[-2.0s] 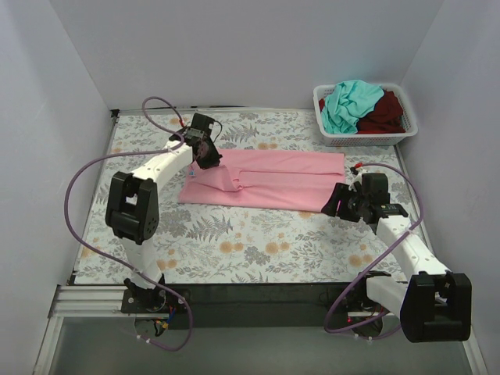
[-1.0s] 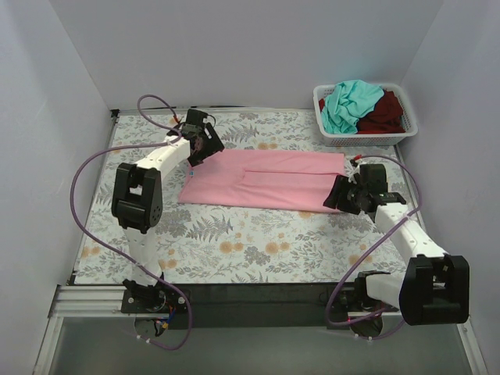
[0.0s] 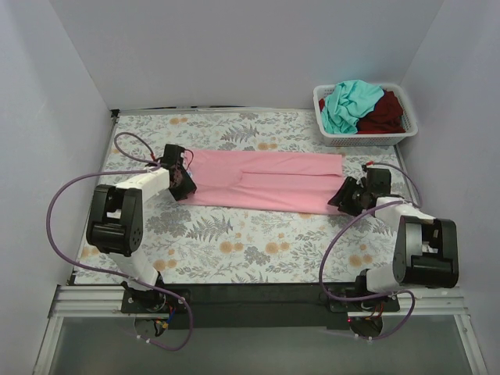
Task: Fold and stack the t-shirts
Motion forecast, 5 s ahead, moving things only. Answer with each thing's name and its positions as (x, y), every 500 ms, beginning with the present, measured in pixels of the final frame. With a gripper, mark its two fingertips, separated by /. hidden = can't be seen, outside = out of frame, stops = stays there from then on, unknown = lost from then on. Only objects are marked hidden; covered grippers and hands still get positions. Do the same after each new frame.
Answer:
pink t-shirt: (262, 180) (255, 190) (255, 191) (253, 194) (256, 208) (256, 209) (256, 209) (258, 206) (259, 195) (260, 190) (260, 190)
robot's left gripper: (185, 197)/(192, 193) (175, 183)/(189, 173) (198, 184)/(209, 178) (201, 178)/(213, 172) (211, 165)/(228, 161) (210, 152)/(227, 147) (210, 171)/(219, 166) (212, 174)/(221, 171) (229, 152)/(239, 148) (231, 145)/(246, 140) (210, 169)/(227, 162)
robot's right gripper: (329, 204)/(339, 209) (316, 225)/(328, 227) (303, 215)/(312, 212) (293, 234)/(302, 229) (253, 269)/(261, 261) (258, 228)/(267, 221) (288, 229)/(299, 224) (289, 230)/(300, 226) (287, 229)/(298, 225) (290, 224)/(302, 222) (302, 238)/(312, 237)

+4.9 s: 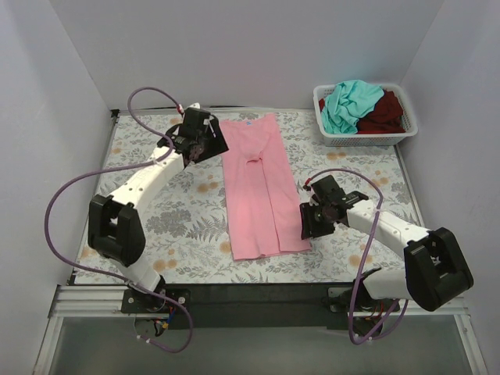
robot's left gripper: (210, 156)/(227, 149) (207, 236)/(224, 229) (211, 247)/(227, 241) (214, 256)/(228, 253) (221, 257)/(232, 255) (224, 262)/(231, 260) (223, 261)/(234, 258) (225, 261)/(233, 260) (228, 263)/(230, 262) (226, 264)/(228, 263) (232, 211)/(234, 211)
robot's right gripper: (302, 237)/(312, 235) (305, 245)/(313, 245) (304, 248)/(305, 248) (301, 251)/(301, 251) (301, 251)/(301, 251) (301, 251)/(301, 251) (301, 251)/(301, 251) (301, 251)/(301, 251) (301, 253)/(301, 253) (301, 258)/(301, 258) (289, 201)/(289, 201)

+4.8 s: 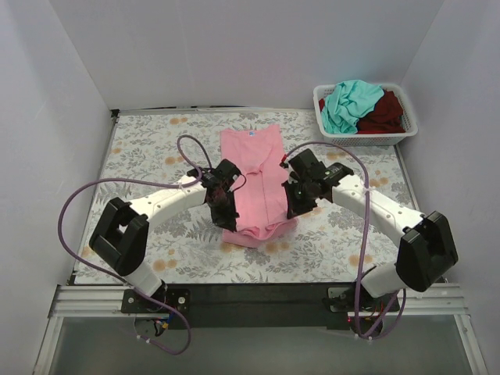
pink t-shirt: (256, 187) (258, 175) (258, 173) (259, 170) (258, 170) (258, 170) (258, 170) (257, 170) (249, 181) stops
robot's left gripper: (234, 230)/(236, 229) (228, 188)/(230, 188) (222, 175)/(223, 174) (223, 176)/(225, 176) (216, 177)/(228, 174) (227, 192)/(239, 189) (228, 191)/(234, 190) (225, 203)/(230, 202) (216, 217)/(222, 215) (215, 210)/(222, 207) (211, 218)/(218, 215)
robot's right gripper: (289, 216)/(289, 216) (293, 183)/(293, 183) (293, 170)/(293, 170) (292, 168)/(292, 168) (291, 168)/(296, 167) (282, 179)/(288, 177) (282, 177)/(285, 177) (269, 163)/(272, 162) (257, 174)/(262, 173) (226, 190)/(229, 189) (221, 170)/(225, 170)

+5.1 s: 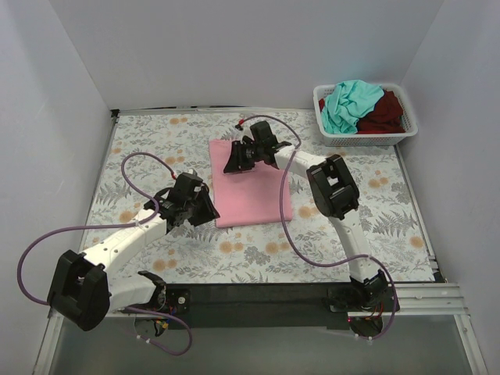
robot's left gripper: (212, 218)/(219, 215) (228, 214)/(233, 211) (216, 223)/(219, 220) (227, 213)/(232, 210) (229, 232)/(232, 229) (224, 230)/(226, 227) (219, 215)/(223, 211) (221, 187)/(224, 183) (214, 184)/(220, 179) (202, 210)/(220, 204) (199, 219)/(217, 213)
robot's right gripper: (225, 170)/(229, 170) (262, 195)/(265, 195) (279, 213)/(281, 214) (264, 209)/(267, 209) (244, 222)/(247, 223) (267, 215)/(269, 216) (274, 201)/(276, 202) (273, 172)/(275, 174) (278, 175)/(281, 177) (284, 199)/(295, 198) (281, 222)/(292, 219)

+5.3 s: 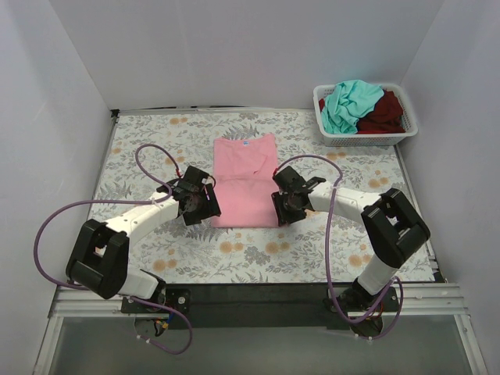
pink t-shirt: (246, 183) (246, 183) (246, 183) (246, 183) (248, 193) (253, 225) (250, 238) (248, 227) (249, 224) (253, 240) (255, 225)
robot's left gripper: (201, 221)/(218, 215) (202, 226)/(219, 220) (210, 227)/(220, 224) (212, 228)/(221, 225) (216, 227)/(217, 226) (217, 264)/(219, 264) (223, 274)/(225, 274) (224, 245)/(226, 245) (224, 248)/(226, 248) (217, 273)/(218, 273) (219, 214)/(221, 213)
robot's right gripper: (280, 224)/(289, 222) (283, 224)/(283, 224) (283, 224)/(283, 224) (283, 224)/(283, 224) (282, 224)/(282, 224) (290, 267)/(290, 267) (293, 275)/(293, 275) (284, 244)/(284, 244) (286, 249)/(286, 249) (296, 273)/(296, 273) (288, 222)/(288, 222)

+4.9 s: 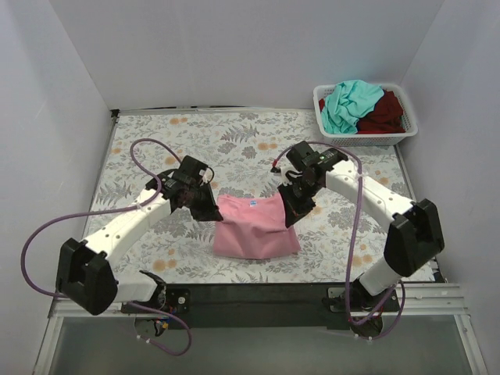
pink t-shirt: (255, 227) (254, 215) (254, 213) (253, 219) (249, 230) (251, 227) (253, 215) (253, 210) stops
robot's left gripper: (221, 219)/(222, 219) (221, 199)/(222, 198) (223, 198)/(224, 197) (217, 235)/(219, 234) (206, 267)/(208, 266) (218, 216)/(219, 215) (215, 198)/(217, 197) (212, 192)/(221, 185) (230, 198)/(231, 197) (231, 189)/(232, 188) (225, 170)/(229, 168)
robot's right gripper: (287, 225)/(287, 225) (287, 210)/(287, 210) (285, 207)/(285, 207) (288, 244)/(288, 244) (291, 288)/(291, 288) (282, 219)/(282, 219) (287, 205)/(287, 205) (289, 188)/(294, 188) (273, 205)/(276, 203) (277, 195)/(279, 196) (280, 184)/(284, 185)

